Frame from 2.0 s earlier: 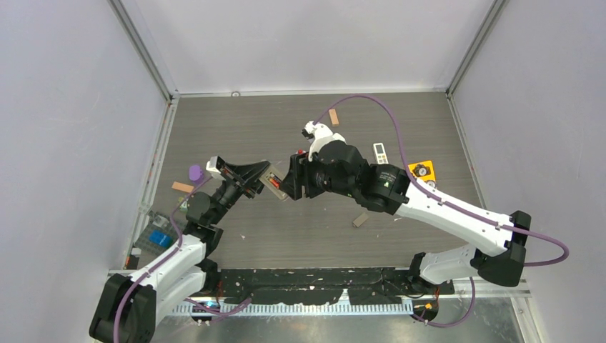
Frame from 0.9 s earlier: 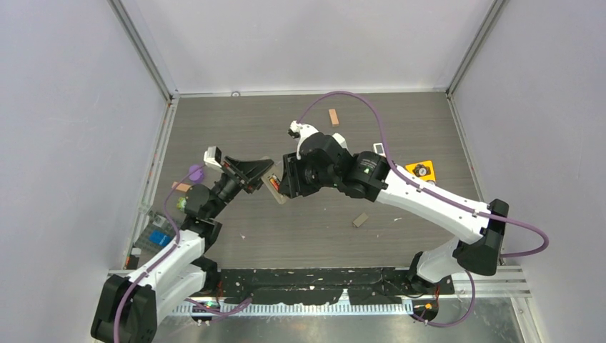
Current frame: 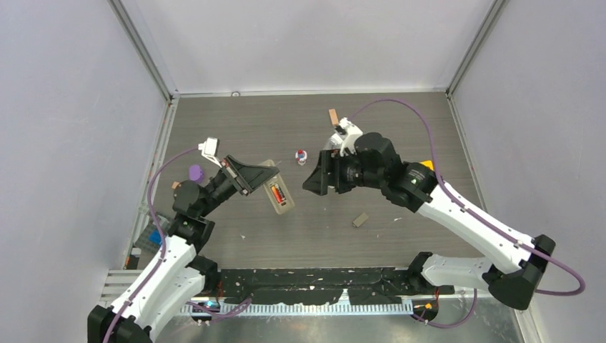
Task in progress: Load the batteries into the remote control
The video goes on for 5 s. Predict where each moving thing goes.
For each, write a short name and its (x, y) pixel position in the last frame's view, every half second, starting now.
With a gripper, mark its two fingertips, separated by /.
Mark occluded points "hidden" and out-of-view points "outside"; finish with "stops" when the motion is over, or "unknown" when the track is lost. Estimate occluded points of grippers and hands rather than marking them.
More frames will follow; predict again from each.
beige remote control: (276, 189) (275, 197) (280, 212) (287, 214) stops
beige battery cover: (360, 220) (360, 220) (359, 220) (357, 219) (354, 219) (346, 219) (339, 217) hidden hidden hidden hidden
robot's left gripper: (276, 168)/(277, 167) (274, 177)/(276, 176) (281, 193)/(283, 190) (287, 191)/(289, 188) (289, 194)/(292, 192) (280, 202)/(290, 193) (268, 208)/(284, 193) (254, 221)/(274, 204) (270, 213)/(283, 206) (294, 216)/(300, 213) (297, 216)/(298, 216)
robot's right gripper: (304, 186)/(323, 181) (344, 211)/(368, 212) (350, 216)/(371, 221) (356, 216)/(364, 218) (351, 215)/(358, 216) (343, 214)/(350, 215) (334, 212)/(341, 211) (323, 212)/(329, 210) (308, 222)/(311, 216) (299, 225)/(301, 218) (296, 224)/(298, 217)

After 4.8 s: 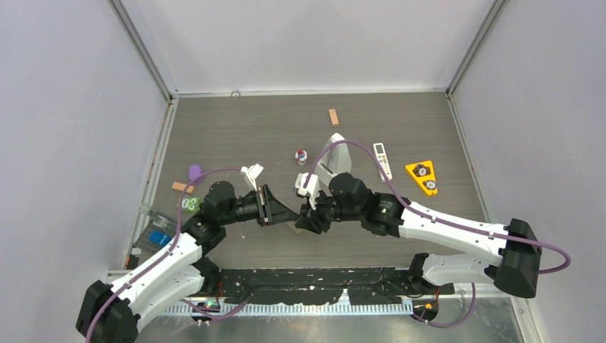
robot's left gripper: (296, 216)/(298, 215) (297, 217)/(297, 217) (298, 218)/(298, 217) (298, 214)/(298, 214) (298, 214)/(298, 214) (297, 213)/(297, 213) (291, 214)/(296, 206) (260, 202)/(277, 191) (266, 198)/(281, 191) (275, 206)/(286, 201) (266, 215)/(279, 209)
robot's right gripper: (296, 224)/(299, 217) (295, 230)/(303, 208) (300, 236)/(305, 215) (301, 229)/(304, 220) (302, 227)/(305, 217) (301, 228)/(304, 220) (301, 227)/(304, 219) (304, 237)/(308, 231) (305, 238)/(310, 232) (307, 239)/(312, 233) (302, 234)/(306, 228)

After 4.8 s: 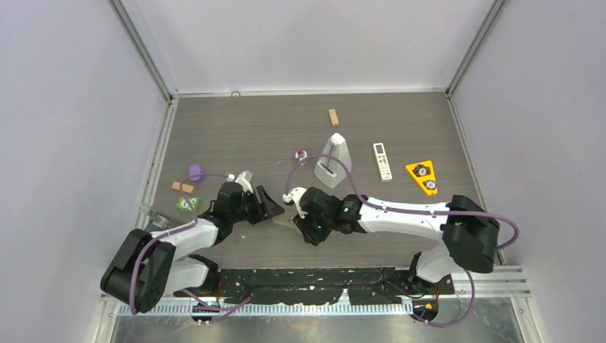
robot's left gripper: (273, 213)/(283, 209) (256, 213)/(271, 205) (236, 213)/(252, 203) (226, 212)/(241, 202) stops
robot's right gripper: (307, 240)/(311, 234) (303, 228)/(306, 221) (305, 224)/(307, 217) (301, 225)/(303, 218) (301, 225)/(303, 218) (303, 223)/(305, 216) (301, 226)/(303, 220) (301, 226)/(303, 219) (301, 225)/(303, 218) (300, 225)/(302, 218) (298, 228)/(302, 213)

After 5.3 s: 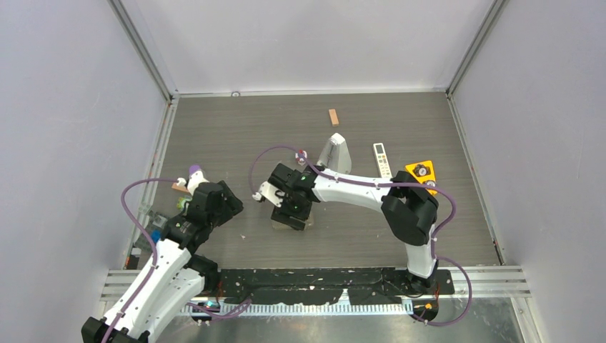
beige battery cover: hidden (305, 241) (305, 241) hidden hidden hidden hidden hidden hidden (280, 209) (278, 207)
robot's left gripper: (223, 212)/(240, 202) (233, 216)/(251, 206) (234, 219)/(253, 209) (231, 218)/(252, 207) (235, 219)/(256, 209) (266, 226)/(280, 221) (283, 223)/(288, 219) (287, 223)/(288, 222) (285, 215)/(285, 215) (278, 202)/(278, 202) (276, 202)/(276, 201)
robot's right gripper: (297, 228)/(301, 210) (295, 221)/(307, 206) (296, 236)/(314, 230) (299, 241)/(309, 239) (301, 239)/(308, 238) (300, 234)/(306, 230) (287, 231)/(292, 225) (285, 232)/(289, 225) (285, 223)/(304, 211) (282, 210)/(292, 212) (282, 211)/(287, 213)

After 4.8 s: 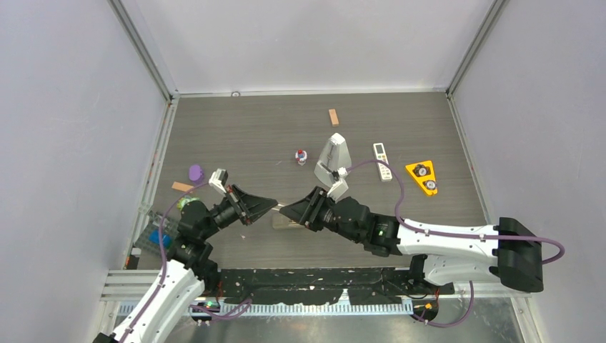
beige battery cover: (278, 207) (278, 208) (279, 209) (290, 212) (295, 216) stops
robot's left gripper: (276, 201)/(276, 200) (276, 203)/(276, 203) (276, 204)/(276, 203) (271, 226)/(279, 213) (260, 236)/(276, 224) (262, 233)/(277, 222) (263, 231)/(279, 219) (266, 228)/(281, 218) stops
robot's right gripper: (281, 210)/(287, 213) (280, 208)/(287, 212) (283, 207)/(284, 208) (296, 210)/(298, 210) (298, 215)/(300, 216) (295, 215)/(297, 215) (297, 214)/(299, 214) (298, 215)/(300, 215) (295, 215)/(298, 215) (298, 216)/(304, 216) (300, 218)/(308, 219)

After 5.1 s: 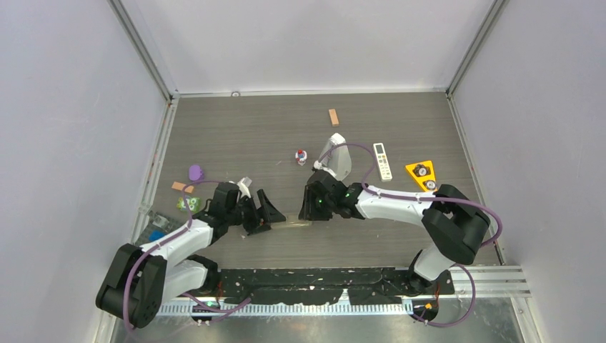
beige remote control: (292, 221) (291, 221) (290, 221) (290, 221) (290, 221) (290, 221) (295, 214) (304, 202) (313, 191) stops
beige battery cover: (298, 219) (298, 219) (298, 220) hidden hidden hidden hidden hidden (319, 197) stops
robot's left gripper: (270, 227)/(284, 217) (270, 227)/(284, 217) (270, 227)/(284, 217) (269, 227)/(284, 217) (253, 224)/(271, 214) (228, 211)/(253, 202) (216, 214)/(243, 206) (209, 213)/(237, 208) (205, 209)/(233, 203) (201, 204)/(230, 198) (189, 209)/(217, 205)
robot's right gripper: (300, 217)/(308, 218) (301, 217)/(306, 217) (302, 218)/(305, 218) (302, 218)/(305, 218) (298, 218)/(308, 214) (286, 231)/(302, 209) (288, 227)/(296, 210) (306, 199)/(317, 192) (303, 195)/(325, 184) (354, 164)/(383, 162) (476, 165)/(503, 178)

